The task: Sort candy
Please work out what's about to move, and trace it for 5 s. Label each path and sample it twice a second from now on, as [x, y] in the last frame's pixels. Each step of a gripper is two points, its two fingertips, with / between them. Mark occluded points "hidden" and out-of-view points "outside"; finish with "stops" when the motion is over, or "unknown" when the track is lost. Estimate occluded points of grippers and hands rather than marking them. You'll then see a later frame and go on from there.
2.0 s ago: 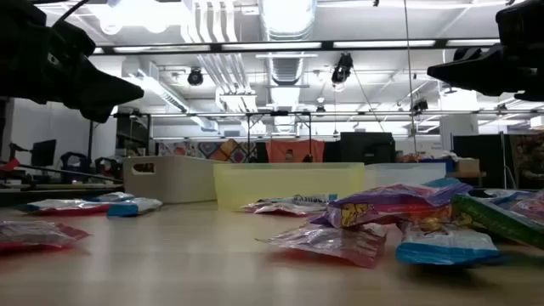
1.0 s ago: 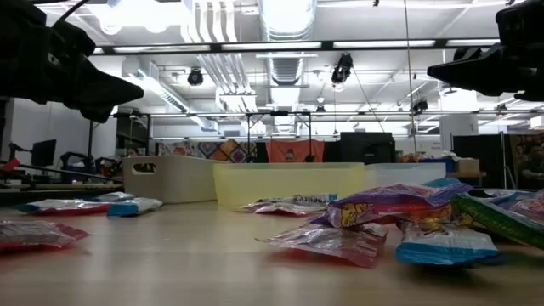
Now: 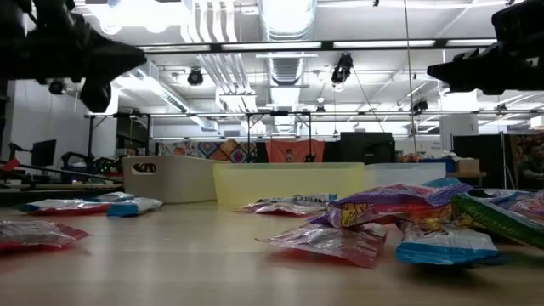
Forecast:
white and blue candy bar: [51, 206] [51, 206] [51, 206] [51, 206] [51, 206] [48, 206] [60, 201] [88, 159] [245, 75] [258, 153] [262, 173]
robot's left gripper: [146, 59]/[145, 55] [123, 107]/[124, 103] [72, 158]/[76, 156] [78, 178]/[91, 173] [63, 198]/[77, 197] [58, 211]/[69, 212] [60, 206]/[65, 206] [96, 162]/[99, 159] [251, 78]/[254, 75] [267, 147]/[266, 148] [269, 165]/[267, 167]
robot's right gripper: [433, 83]/[430, 83] [432, 33]/[429, 37] [435, 12]/[432, 17] [432, 17]/[429, 23] [429, 23]/[426, 28] [429, 23]/[426, 28] [429, 23]/[426, 28] [429, 23]/[426, 28] [429, 21]/[426, 26] [429, 22]/[426, 27] [429, 25]/[426, 31]

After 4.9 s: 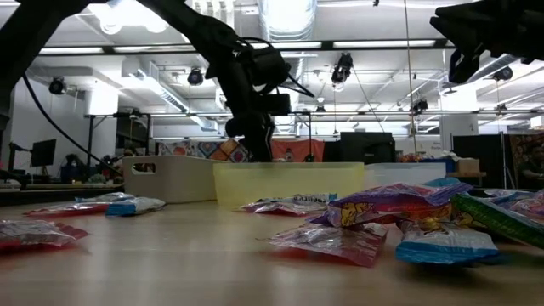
blue and orange candy packet: [443, 189] [443, 189] [443, 189] [443, 189] [443, 189] [441, 191] [432, 190] [429, 190] [427, 189] [424, 182] [334, 117]
robot's left gripper: [270, 164]/[268, 165] [270, 154]/[267, 152] [258, 90]/[257, 84] [236, 51]/[234, 40] [236, 48]/[234, 37] [236, 48]/[234, 37] [236, 48]/[234, 38] [236, 49]/[234, 38] [236, 49]/[234, 38] [236, 49]/[234, 38] [225, 15]/[220, 1]
robot's right gripper: [429, 25]/[426, 31] [411, 52]/[410, 57] [427, 102]/[428, 106] [454, 142]/[460, 145] [453, 184]/[467, 182] [447, 198]/[455, 196] [435, 193]/[435, 193] [416, 181]/[416, 181] [409, 194]/[429, 193] [410, 209]/[416, 209] [328, 121]/[329, 122]

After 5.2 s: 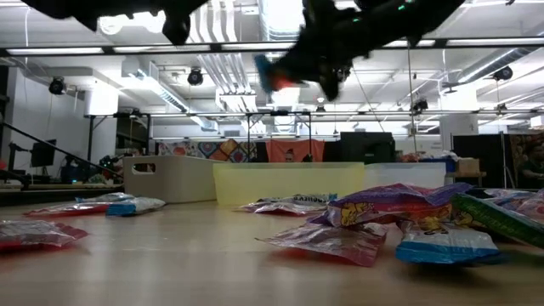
blue and orange candy packet: [275, 75] [220, 100] [204, 122] hidden hidden hidden hidden hidden hidden hidden hidden
red candy packet: [76, 208] [76, 208] [76, 208] [76, 208] [76, 208] [76, 208] [76, 208] [76, 208] [81, 207] [87, 205] [105, 191]
robot's left gripper: outside outside outside outside outside [185, 33]/[182, 18] [115, 107]/[120, 95] [65, 156]/[73, 151] [71, 190]/[85, 192] [72, 207]/[82, 212] [76, 211]/[77, 211]
robot's right gripper: [265, 73]/[265, 73] [215, 99]/[216, 99] [203, 120]/[204, 120] [192, 133]/[194, 133] [186, 145]/[197, 146] [215, 110]/[223, 112] [283, 43]/[285, 52] [311, 12]/[310, 26] [314, 19]/[312, 32] stops

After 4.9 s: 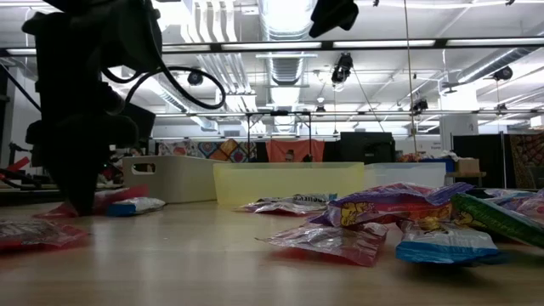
red candy packet: [93, 203] [153, 142] [212, 81] [245, 51] [257, 58] [289, 93] [336, 122] [383, 150] hidden hidden hidden
robot's left gripper: [78, 214]/[79, 215] [117, 144]/[117, 144] [208, 64]/[208, 64] [237, 61]/[237, 61] [245, 65]/[245, 62] [233, 87]/[231, 78] [213, 76]/[212, 67] [199, 58]/[198, 49] [200, 63]/[199, 55] [199, 86]/[201, 77] [144, 149]/[151, 141]
robot's right gripper: [316, 22]/[314, 35] [313, 23]/[309, 37] [257, 5]/[254, 20] [259, 35]/[258, 46] [259, 40]/[259, 40] [307, 88]/[307, 88] [377, 110]/[377, 110] [380, 138]/[380, 138] [376, 138]/[378, 138] [365, 122]/[367, 124] [364, 85]/[365, 91]

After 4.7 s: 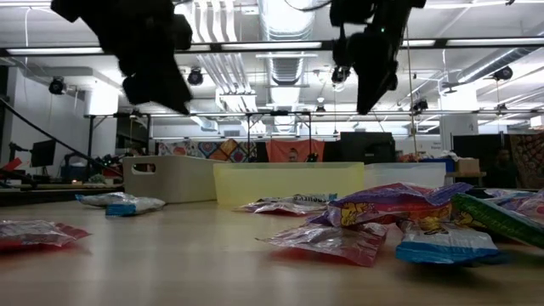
white and blue candy bar: [135, 207] [136, 205] [136, 203] [137, 201] [184, 175] [231, 150] [259, 135] hidden hidden hidden hidden
robot's left gripper: [185, 113]/[188, 102] [143, 162]/[153, 156] [146, 196]/[157, 196] [143, 207]/[150, 209] [178, 147]/[179, 147] [254, 103]/[254, 103] [268, 152]/[268, 152] [288, 168]/[288, 168] [290, 175]/[290, 176] [279, 179]/[279, 180] [281, 148]/[282, 144]
robot's right gripper: [361, 109]/[363, 112] [371, 70]/[370, 80] [376, 58]/[375, 70] [377, 60]/[375, 71] [374, 64]/[370, 72] [358, 86]/[356, 87] [365, 90]/[365, 92] [373, 113]/[375, 114] [367, 110]/[370, 112] [361, 107]/[364, 109] [359, 103]/[364, 107]

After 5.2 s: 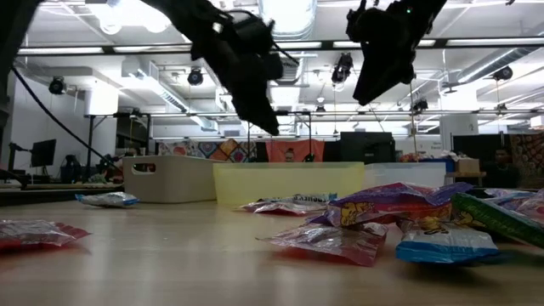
red candy packet: [283, 208] [283, 208] [283, 208] [283, 208] [283, 208] [283, 208] [281, 208] [270, 205] [267, 201] [300, 131] [368, 132]
robot's left gripper: [274, 132]/[274, 126] [214, 118]/[216, 110] [142, 142]/[140, 132] [136, 159]/[126, 148] [188, 167]/[176, 163] [157, 164]/[139, 164] [169, 100]/[154, 99] [165, 75]/[151, 71] [161, 86]/[148, 81] [162, 93]/[151, 88] [162, 98]/[154, 91]
robot's right gripper: [357, 97]/[361, 103] [344, 82]/[347, 90] [334, 63]/[336, 73] [346, 78]/[346, 91] [349, 124]/[348, 132] [307, 172]/[311, 174] [284, 195]/[297, 191] [284, 226]/[294, 221] [291, 210]/[291, 210] [312, 112]/[312, 112] [389, 123]/[389, 123]

